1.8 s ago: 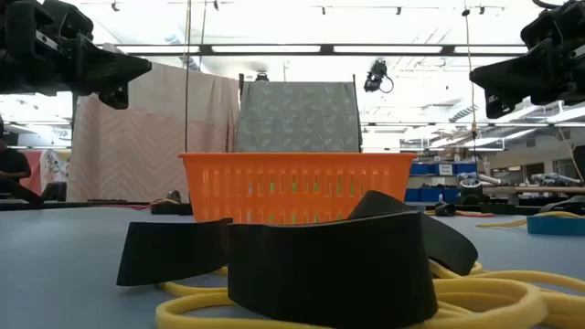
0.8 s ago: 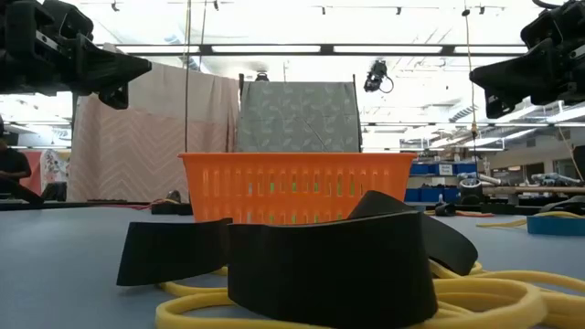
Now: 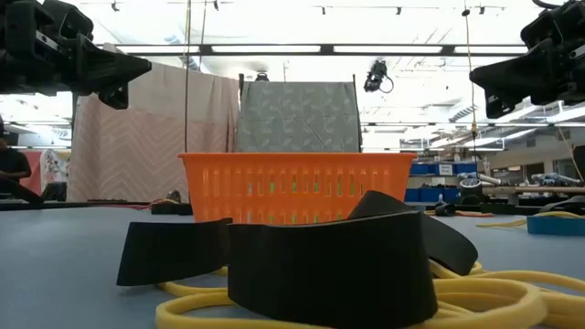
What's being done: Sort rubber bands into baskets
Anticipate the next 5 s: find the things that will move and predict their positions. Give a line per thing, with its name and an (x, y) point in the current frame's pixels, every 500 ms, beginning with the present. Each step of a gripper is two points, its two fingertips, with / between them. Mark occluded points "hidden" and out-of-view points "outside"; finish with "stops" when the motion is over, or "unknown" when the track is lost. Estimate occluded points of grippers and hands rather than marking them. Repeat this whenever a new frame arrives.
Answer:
robot's left gripper: (147, 66)/(147, 66) (147, 66)/(147, 66) (147, 66)/(147, 66) (147, 66)/(147, 66) (147, 66)/(147, 66) (147, 66)/(147, 66) (147, 66)/(147, 66) (147, 66)/(147, 66) (147, 66)/(147, 66) (147, 66)/(147, 66) (145, 35)/(145, 35)

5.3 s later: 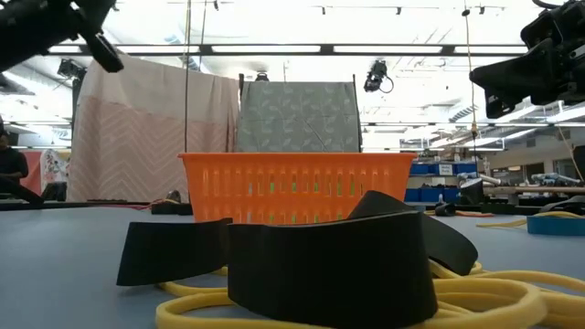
small black rubber band: (190, 209) (190, 209) (190, 209) (190, 209) (196, 209) hidden (300, 149) hidden hidden hidden hidden
robot's left gripper: outside (180, 104)/(186, 91) (201, 185)/(218, 177) (190, 202)/(206, 201) (194, 216)/(210, 216) (236, 184)/(236, 184) (299, 156)/(301, 155) (300, 156)/(315, 143) (209, 164)/(221, 166) (171, 200)/(181, 202) (169, 215)/(170, 216)

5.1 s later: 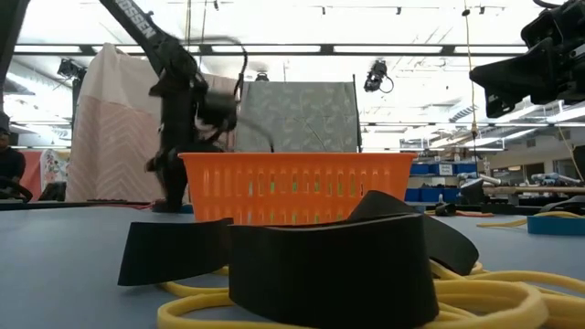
small black rubber band: hidden hidden hidden hidden hidden hidden hidden hidden (333, 111) (316, 136) hidden
robot's left gripper: (181, 205)/(182, 205) (273, 152)/(273, 152) (314, 155)/(317, 152) (313, 115)/(322, 88) outside outside (217, 7)/outside (217, 7)/outside (219, 4)/outside (232, 17)/outside (233, 10)/outside
robot's right gripper: (474, 74)/(470, 77) (474, 74)/(470, 77) (474, 73)/(470, 76) (474, 73)/(470, 76) outside (395, 51)/(396, 54) (391, 183)/(402, 185) (394, 220)/(415, 219) (362, 139)/(363, 140) (306, 150)/(310, 154) (303, 148)/(323, 165)

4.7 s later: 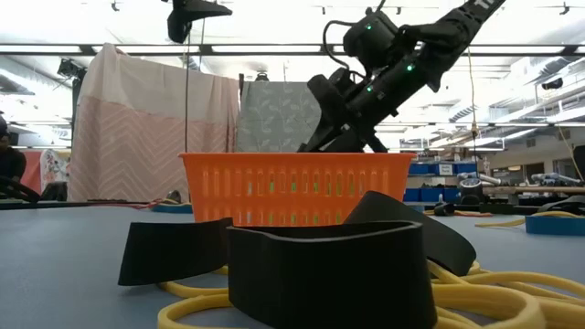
wide black rubber band: (410, 234) (410, 234) (410, 234) (410, 234) (409, 235) (412, 238) (410, 239) (409, 233) (407, 201) (360, 98) (333, 36)
yellow rubber band: (515, 286) (515, 286) (515, 286) (515, 286) (515, 286) (516, 287) (512, 286) (511, 285) (492, 259) (392, 168) (333, 114)
robot's left gripper: (233, 11)/outside (233, 11)/outside (230, 19)/outside (226, 27)/outside (223, 33)/(224, 9) (222, 35)/(223, 11) (222, 36)/(223, 13) (222, 37)/(223, 13) (222, 39)/(224, 17) (221, 40)/(225, 18) (222, 44)/(228, 24)
robot's right gripper: (305, 151)/(317, 160) (300, 141)/(321, 161) outside outside/(383, 58) (405, 162)/(379, 200) (395, 178)/(383, 198) (410, 226)/(396, 233) (422, 238)/(402, 246) (430, 125)/(427, 130) (326, 70)/(326, 71) outside

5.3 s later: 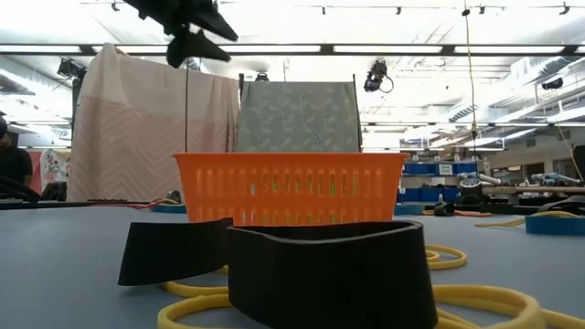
wide black rubber band: hidden hidden (317, 118) (308, 141) hidden hidden hidden hidden hidden hidden hidden
small black rubber band: (445, 209) (445, 209) (445, 209) (445, 209) (445, 209) (445, 209) (445, 209) (435, 200) (383, 154) (332, 109) hidden
robot's left gripper: (232, 61)/(239, 42) (249, 68)/(256, 48) outside outside outside (261, 21)/outside (283, 18)/outside (284, 16)/outside (281, 19)/outside (268, 42)/(274, 17) (231, 46)/(236, 19)
robot's right gripper: outside outside (306, 121)/(307, 121) (296, 139)/(299, 142) (320, 134)/(334, 151) (475, 156)/(484, 159) (432, 180)/(457, 183) (432, 212)/(455, 214) (418, 162)/(418, 162) (331, 102)/(331, 103) (310, 161)/(313, 164)

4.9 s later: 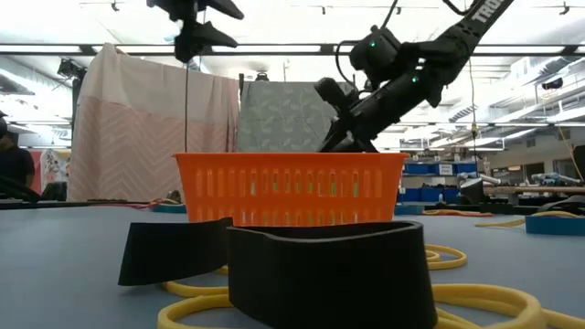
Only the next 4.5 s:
wide black rubber band: (565, 207) (565, 207) (565, 207) (565, 207) (559, 202) (529, 173) (513, 131) (520, 172) (468, 135) (320, 127)
wide blue rubber band: (559, 225) (559, 225) (559, 225) (559, 225) (557, 222) (543, 207) (514, 182) (514, 208) (511, 214) (511, 214)
thin yellow rubber band: (533, 219) (533, 219) (533, 219) (533, 219) (531, 216) (522, 199) (498, 160) (505, 208) (501, 219) (501, 219)
robot's left gripper: (236, 45)/(242, 18) (226, 46)/(232, 20) (236, 50)/(242, 24) (256, 54)/(262, 27) (258, 49)/(264, 23) (259, 49)/(265, 22) (259, 50)/(265, 24) (259, 50)/(265, 24) (257, 54)/(265, 29) (253, 61)/(261, 38)
robot's right gripper: (311, 161)/(312, 162) (313, 151)/(327, 167) (474, 113)/(479, 140) (553, 180)/(554, 186) (565, 207)/(567, 211) (530, 186)/(530, 186) (515, 145)/(516, 145) (526, 182)/(526, 185) (463, 147)/(463, 148) (310, 135)/(310, 135)

